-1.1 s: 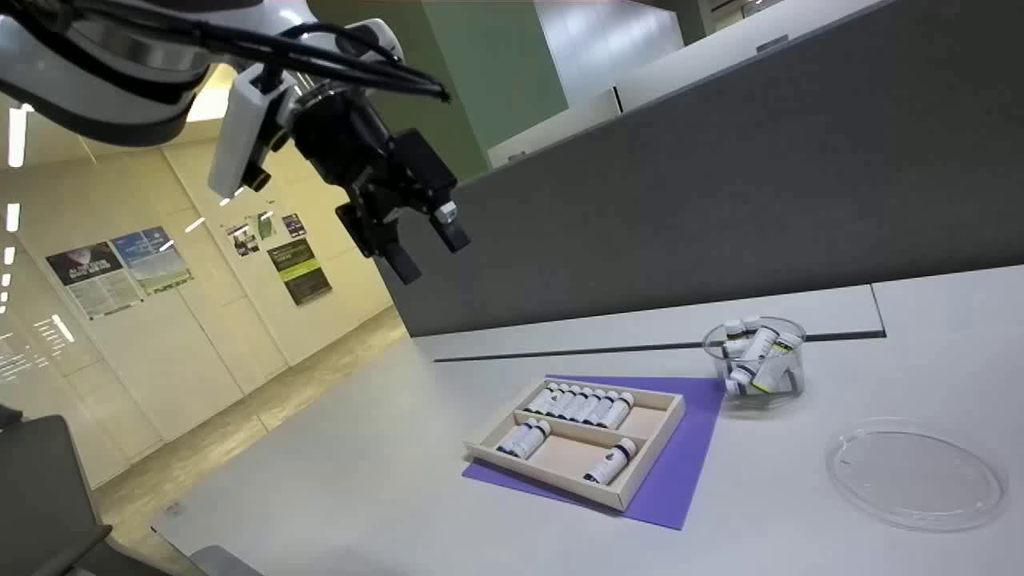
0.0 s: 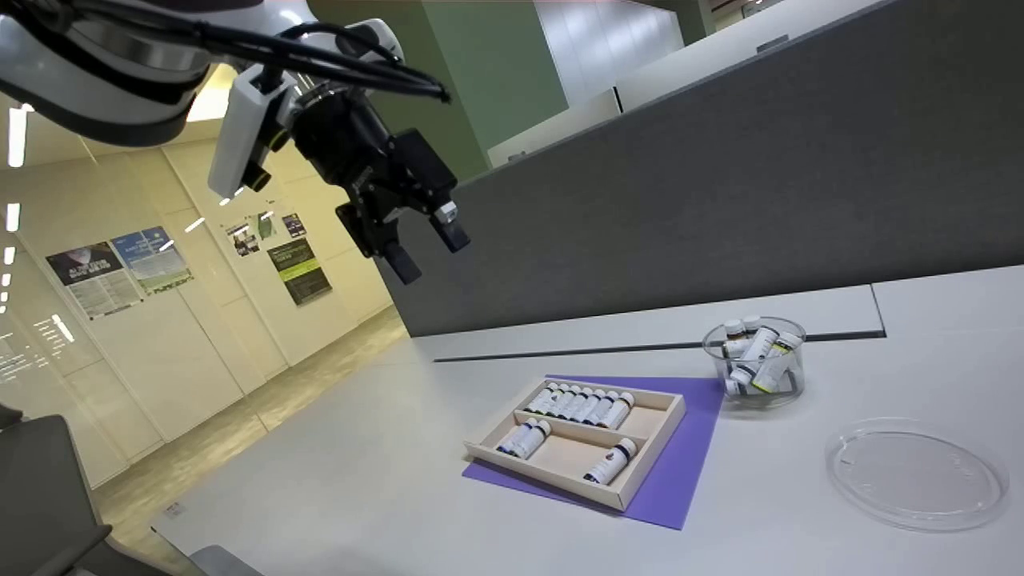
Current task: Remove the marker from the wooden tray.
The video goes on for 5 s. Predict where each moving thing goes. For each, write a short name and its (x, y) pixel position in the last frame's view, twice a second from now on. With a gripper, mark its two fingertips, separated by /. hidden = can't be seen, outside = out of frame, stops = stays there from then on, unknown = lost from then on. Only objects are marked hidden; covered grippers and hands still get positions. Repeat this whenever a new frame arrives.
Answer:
gripper: (461, 246)/(416, 276) (461, 245)/(416, 276) (466, 243)/(420, 273) (525, 289)/(470, 301) (542, 349)/(492, 350) (542, 400)/(493, 396) (547, 402)/(499, 397) (569, 427)/(519, 421) (578, 445)/(528, 438) (575, 445)/(525, 439) (566, 455)/(518, 447)

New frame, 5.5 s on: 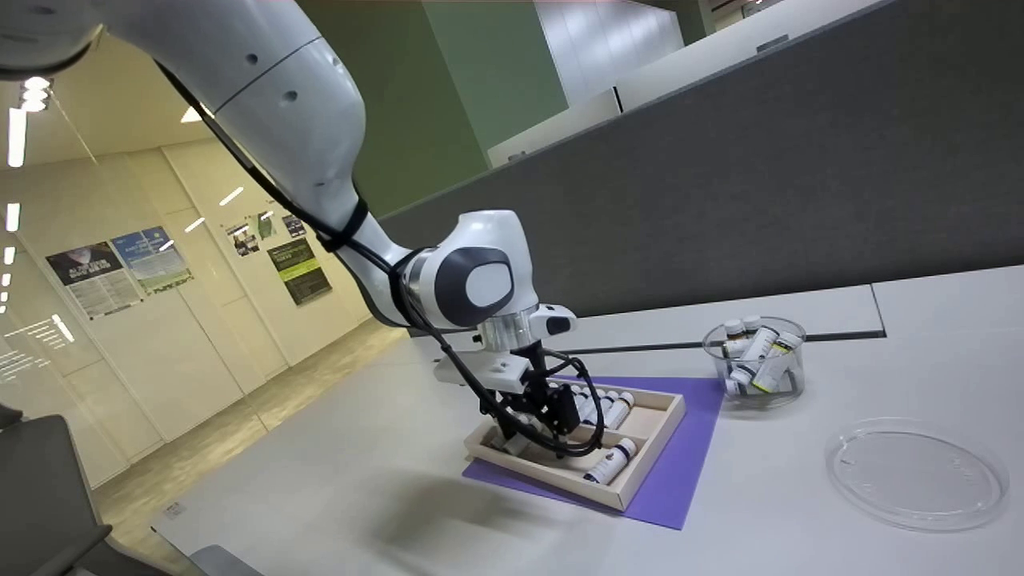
small white marker bottle: (533, 440) (524, 438) (521, 435) (519, 432) (541, 412) (584, 377) (640, 344) (715, 312) (757, 309) (750, 330) (740, 338)
gripper: (561, 453)/(513, 442) (551, 447)/(505, 431) (541, 445)/(521, 438) (532, 444)/(522, 439) (538, 407)/(528, 402) (588, 373)/(577, 368) (654, 349)/(641, 346) (733, 310)/(718, 308) (781, 293)/(764, 292) (761, 315)/(746, 314) (754, 311)/(710, 307)

